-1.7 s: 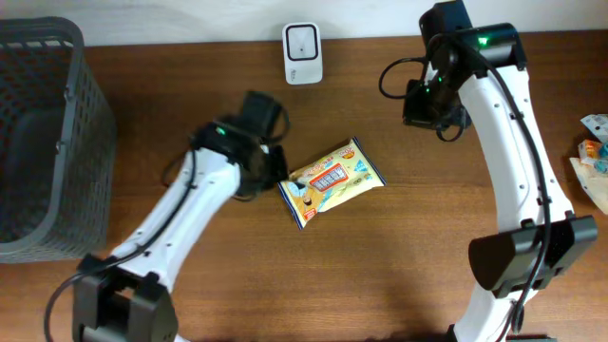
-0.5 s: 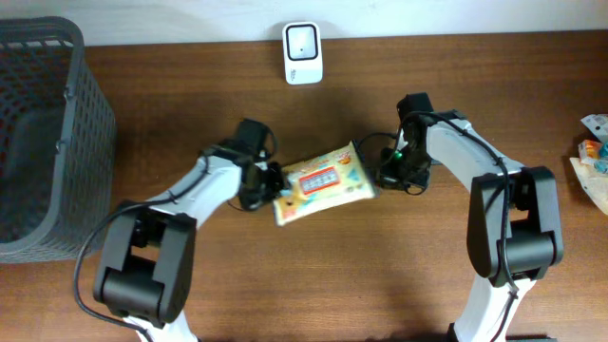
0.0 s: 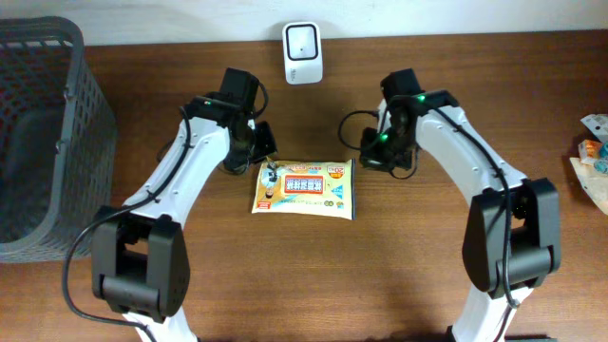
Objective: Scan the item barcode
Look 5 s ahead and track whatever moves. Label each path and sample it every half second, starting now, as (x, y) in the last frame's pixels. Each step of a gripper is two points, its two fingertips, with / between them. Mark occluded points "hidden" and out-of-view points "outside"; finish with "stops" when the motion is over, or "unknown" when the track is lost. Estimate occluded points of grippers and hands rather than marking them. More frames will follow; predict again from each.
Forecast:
yellow wet wipes pack: (304, 189) (313, 189) (316, 189) (316, 189) (312, 188) (307, 186) (308, 181) (312, 179) (316, 179) (315, 176) (303, 162)
robot's left gripper: (265, 160)/(265, 160) (272, 184)/(272, 184) (233, 161)/(238, 160) (236, 184)/(266, 177) (224, 186)/(266, 173) (218, 185)/(259, 170) (225, 186)/(266, 174) (250, 189)/(287, 177) (278, 182)/(284, 179) (277, 176)/(277, 176) (265, 155)/(265, 155)
robot's right gripper: (363, 165)/(363, 165) (346, 188)/(346, 188) (358, 151)/(391, 153) (349, 174)/(388, 176) (345, 187)/(371, 190) (357, 172)/(357, 172) (347, 140)/(375, 144) (347, 142)/(391, 146) (339, 160)/(380, 164) (326, 177)/(363, 184) (316, 177)/(351, 182)

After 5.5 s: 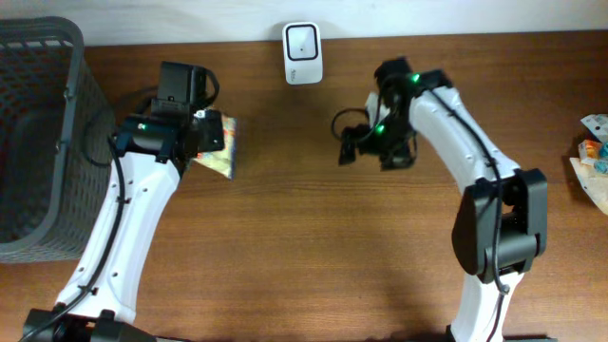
yellow wet wipes pack: (208, 144) (239, 148) (269, 151) (275, 156) (275, 161) (275, 165) (294, 170) (308, 171) (310, 171) (315, 168) (318, 165)
robot's left gripper: (198, 129)/(198, 129) (164, 129)/(164, 129) (280, 150)/(280, 150) (317, 145)/(347, 146) (189, 135)/(221, 128) (151, 144)/(189, 132) (179, 145)/(198, 139) (264, 153)/(265, 152) (278, 173)/(278, 173) (271, 183)/(271, 183) (272, 166)/(272, 166)
robot's right gripper: (342, 162)/(382, 167) (358, 149)/(401, 150) (381, 127)/(430, 127) (389, 127)/(438, 129) (358, 112)/(361, 113) (294, 157)/(294, 157) (319, 170)/(319, 170) (334, 142)/(350, 145) (326, 165)/(326, 165) (344, 167)/(344, 167) (352, 151)/(352, 151)

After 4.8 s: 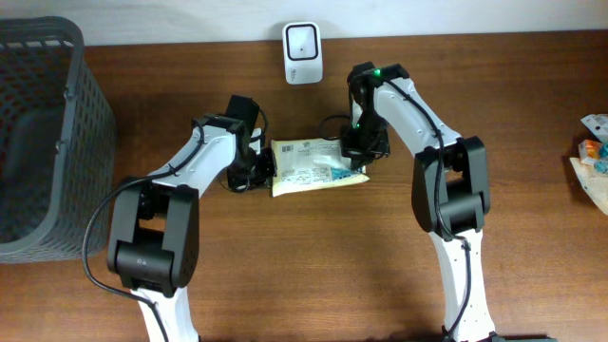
yellow wet wipes pack: (318, 165) (318, 165) (318, 165) (318, 165) (318, 165) (318, 165) (310, 163) (318, 140) (364, 107) (404, 132) (363, 143)
robot's left gripper: (269, 185)/(269, 185) (285, 148)/(285, 148) (279, 162)/(279, 162) (240, 139)/(256, 135) (199, 145)/(244, 136) stops
robot's right gripper: (354, 167)/(355, 167) (339, 149)/(339, 149) (336, 158)/(336, 158) (336, 138)/(375, 138) (371, 129)/(413, 133) (346, 151)/(383, 151) (328, 145)/(360, 141) (338, 145)/(338, 145) (393, 83)/(393, 83) (419, 126)/(419, 126) (310, 124)/(336, 123)

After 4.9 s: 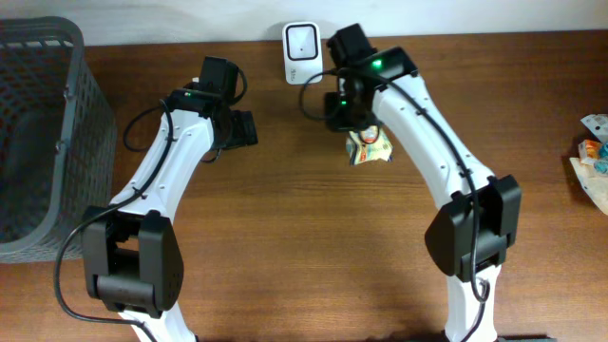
yellow wet wipes pack: (369, 139) (341, 160) (336, 159) (317, 158) (317, 158) (317, 158) (316, 159) (316, 159) (316, 161) (315, 165) (315, 166)
robot's left gripper: (199, 145)/(244, 136) (199, 145)/(244, 136) (199, 145)/(244, 136) (199, 145)/(244, 136) (232, 145)/(273, 133) (306, 149)/(306, 149) (268, 161)/(268, 161) (260, 139)/(260, 139) (294, 146)/(294, 146) (263, 138)/(263, 138) (283, 176)/(283, 176)
robot's right gripper: (337, 123)/(344, 123) (324, 114)/(350, 116) (356, 157)/(356, 157) (317, 165)/(317, 165) (348, 141)/(349, 141) (352, 149)/(352, 149) (366, 166)/(366, 166) (358, 134)/(379, 135) (355, 158)/(355, 158) (361, 146)/(362, 146) (355, 172)/(355, 172)

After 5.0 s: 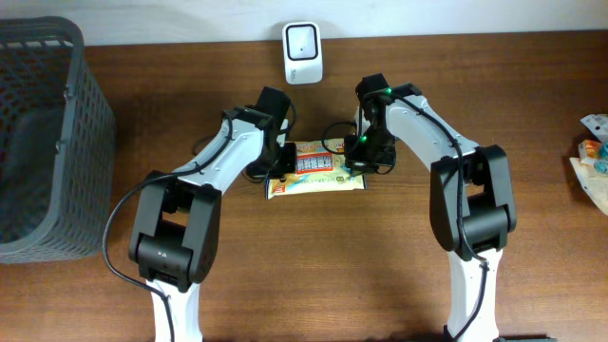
yellow wet wipes pack: (315, 166) (315, 166) (315, 166) (315, 166) (315, 166) (315, 170) (313, 173) (311, 175) (310, 174) (309, 155) (311, 96)
robot's left gripper: (283, 176)/(283, 176) (241, 138)/(245, 138) (196, 155)/(239, 144) (199, 165)/(241, 154) stops
robot's right gripper: (355, 172)/(355, 172) (342, 138)/(381, 142) (336, 152)/(373, 155) (336, 175)/(373, 177) (349, 108)/(349, 108) (342, 149)/(343, 149) (336, 184)/(336, 184) (301, 174)/(336, 157) (293, 181)/(326, 161) (306, 165)/(311, 163) (318, 75)/(319, 75)

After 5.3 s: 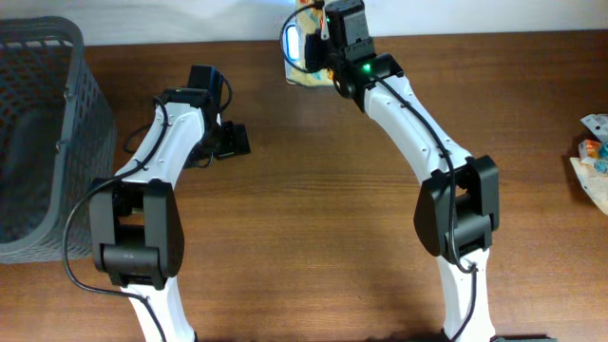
yellow wet wipes pack: (315, 44) (312, 54) (401, 51) hidden hidden hidden hidden hidden hidden hidden hidden
robot's right gripper: (316, 38)/(317, 38) (313, 56)/(313, 56) (420, 23)/(421, 23) outside outside outside (594, 80)/outside (477, 153)/(534, 178) (435, 225)/(487, 246) (431, 212)/(481, 232) (417, 207)/(460, 212)

